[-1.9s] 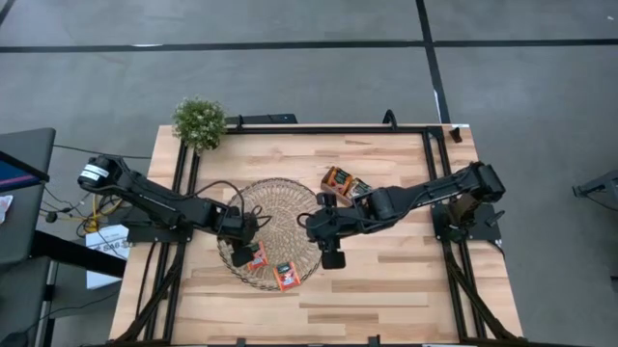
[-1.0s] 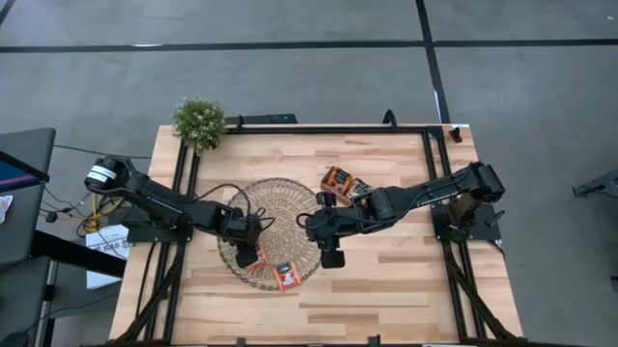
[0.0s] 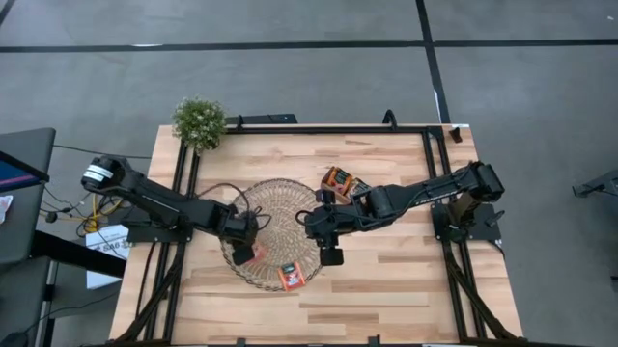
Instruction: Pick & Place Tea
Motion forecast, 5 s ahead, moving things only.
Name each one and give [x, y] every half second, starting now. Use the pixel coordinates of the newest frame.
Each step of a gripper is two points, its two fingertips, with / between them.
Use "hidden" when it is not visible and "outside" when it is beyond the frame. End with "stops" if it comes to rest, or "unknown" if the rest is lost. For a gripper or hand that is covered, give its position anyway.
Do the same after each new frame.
orange tea packet: [256, 252] [265, 225] [274, 221] [275, 222] [277, 223] [278, 222] [279, 221] [281, 212] hidden hidden hidden
robot's left gripper: [248, 240]/[248, 240] [261, 217]/[261, 217] [265, 215]/[265, 215] [269, 215]/[269, 215] [269, 215]/[269, 215] [271, 215]/[271, 215] [272, 215]/[272, 215] [272, 215]/[272, 215] [245, 193]/[245, 193] [234, 197]/[234, 197] [234, 197]/[234, 197]
robot's right gripper: [308, 237]/[307, 228] [301, 229]/[301, 220] [289, 218]/[290, 206] [280, 219]/[280, 204] [276, 218]/[276, 204] [276, 216]/[276, 207] [277, 212]/[277, 211] [278, 207]/[278, 207] [294, 182]/[294, 182] [318, 165]/[318, 165] [339, 138]/[339, 138]

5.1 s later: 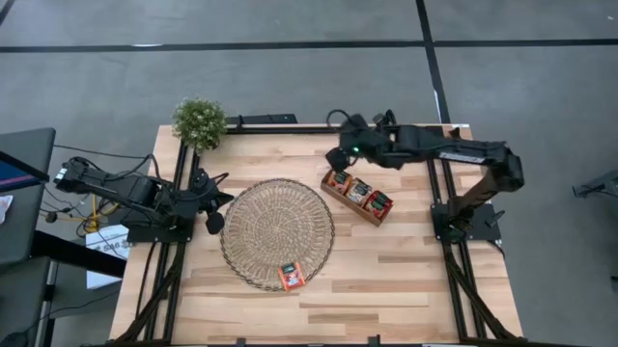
orange tea packet: hidden [331, 159] [337, 172] [336, 175] stops
robot's left gripper: [234, 197]/[234, 197] [236, 195]/[236, 195] [235, 189]/[235, 189] [236, 188]/[236, 188] [235, 188]/[236, 189] [235, 189]/[236, 189] [236, 188]/[236, 188] [237, 192]/[237, 192] [254, 206]/[254, 206] [287, 231]/[287, 231] [288, 249]/[288, 250]
robot's right gripper: [343, 136]/[343, 136] [336, 154]/[336, 154] [343, 167]/[343, 167] [340, 172]/[340, 172] [342, 173]/[342, 173] [342, 173]/[342, 173] [339, 176]/[344, 173] [335, 176]/[341, 172] [356, 186]/[360, 181] [375, 206]/[378, 200] [387, 218]/[388, 211]

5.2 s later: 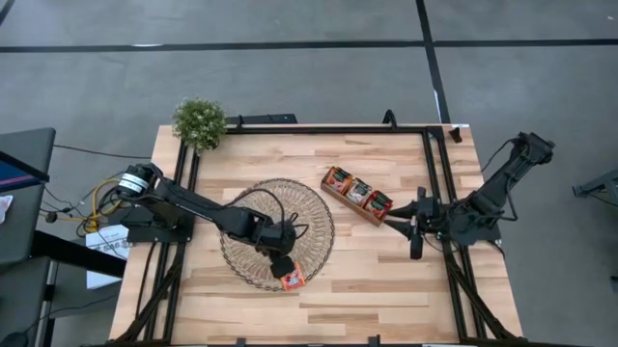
orange tea packet: [292, 276] [292, 276] [292, 276] [292, 276] [291, 275] [291, 269] [292, 262] [292, 262] [292, 262] [292, 262] hidden
robot's left gripper: [286, 254]/[286, 254] [286, 260]/[287, 262] [283, 264]/[287, 272] [280, 260]/[284, 268] [280, 258]/[283, 263] [282, 257]/[282, 257] [278, 251]/[278, 251] [280, 248]/[280, 248] [285, 254]/[285, 254] [284, 250]/[288, 258] [278, 252]/[282, 259]

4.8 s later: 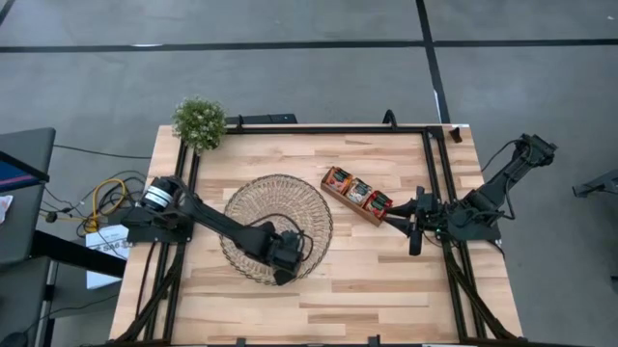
orange tea packet: hidden hidden hidden [327, 228] [333, 228] [338, 228] [339, 227] [339, 227] [338, 225] [334, 220] [332, 217]
robot's left gripper: [279, 249]/[284, 258] [283, 256]/[284, 257] [291, 240]/[291, 240] [319, 217]/[319, 217] [324, 214]/[324, 214] [334, 210]/[334, 210] [333, 212]/[333, 212] [330, 214]/[330, 214] [330, 215]/[330, 215] [328, 209]/[328, 209] [327, 209]/[327, 209]
robot's right gripper: [383, 218]/[384, 212] [383, 218]/[384, 212] [382, 220]/[383, 214] [357, 229]/[358, 219] [348, 217]/[347, 206] [341, 216]/[341, 205] [334, 216]/[335, 207] [335, 215]/[335, 211] [336, 213]/[336, 213] [336, 206]/[336, 206] [336, 204]/[336, 204]

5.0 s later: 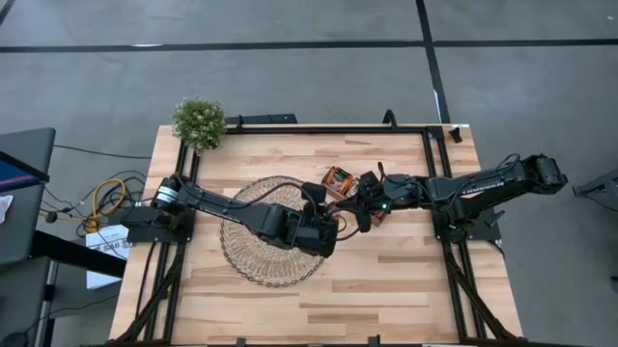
orange tea packet: [332, 217] [331, 219] [332, 219] [334, 220] [337, 221] [338, 222] [326, 225] [309, 229] [304, 232] stops
robot's left gripper: [327, 209]/[327, 209] [325, 210]/[325, 210] [321, 210]/[321, 210] [324, 210]/[324, 210] [329, 211]/[329, 211] [331, 211]/[331, 211] [326, 211]/[326, 211] [272, 218]/[272, 218] [250, 218]/[250, 218] [233, 206]/[233, 206] [228, 202]/[228, 202]
robot's right gripper: [336, 204]/[336, 204] [336, 211]/[336, 211] [347, 211]/[347, 211] [343, 211]/[343, 202] [338, 214]/[337, 202] [333, 210]/[334, 202] [334, 207]/[334, 207] [338, 222]/[338, 222] [320, 237]/[320, 237] [304, 239]/[304, 239] [304, 242]/[313, 241]

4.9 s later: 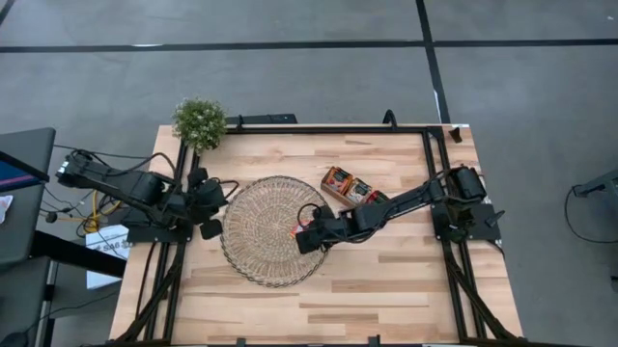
robot's right gripper: [305, 243]/[311, 241] [306, 240]/[317, 241] [293, 226]/[301, 227] [293, 225]/[302, 225] [298, 231]/[307, 231] [291, 242]/[299, 241] [306, 241]/[315, 237] [311, 244]/[319, 240] [319, 245]/[326, 242] [301, 241]/[308, 238] [305, 240]/[312, 237]

